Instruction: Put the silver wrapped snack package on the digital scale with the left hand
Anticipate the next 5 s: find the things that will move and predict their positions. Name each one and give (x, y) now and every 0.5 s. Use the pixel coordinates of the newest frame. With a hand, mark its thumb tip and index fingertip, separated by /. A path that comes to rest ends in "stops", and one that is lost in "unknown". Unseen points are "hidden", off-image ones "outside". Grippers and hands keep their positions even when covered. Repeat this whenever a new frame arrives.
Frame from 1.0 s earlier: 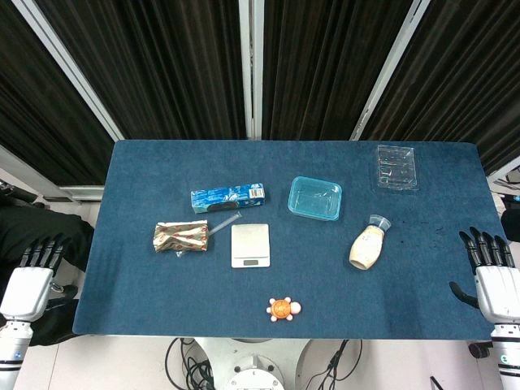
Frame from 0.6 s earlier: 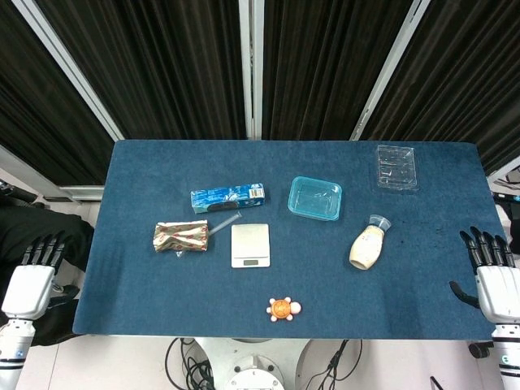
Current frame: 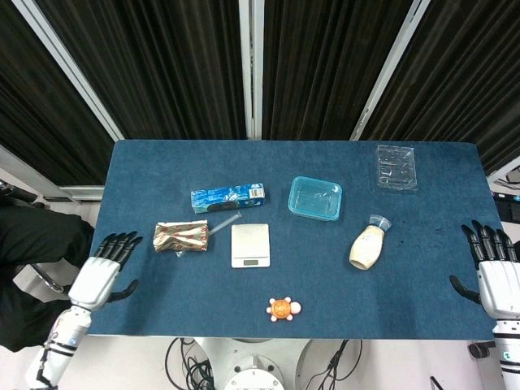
left robot hand: (137, 280)/(142, 236) (206, 287)/(215, 237) (230, 297)/(243, 248) (231, 289)/(246, 253) (227, 282)/(244, 252) (226, 281)/(244, 252) (228, 281)/(245, 253) (229, 284)/(246, 255) (232, 284)/(248, 257) (228, 284)/(246, 257) (213, 273)/(225, 236)

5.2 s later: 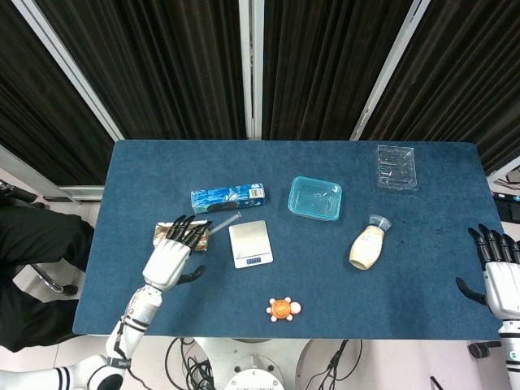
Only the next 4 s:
silver wrapped snack package: (181, 236) (181, 236) (181, 239) (182, 242) (209, 239) (236, 238) stops
left robot hand: (203, 266)/(212, 222) (186, 266)/(187, 218) (188, 257)/(188, 222) (192, 249)/(190, 227) (218, 243)/(216, 223) (244, 244)/(247, 223) (247, 251)/(257, 215) (206, 259)/(212, 208) (145, 269)/(141, 218)
right robot hand: (457, 278)/(469, 228) (456, 271)/(470, 220) (456, 272)/(470, 221) (459, 273)/(474, 222) (466, 273)/(482, 222) (471, 273)/(488, 223) (474, 273)/(492, 223) (468, 274)/(484, 223) (457, 275)/(471, 224)

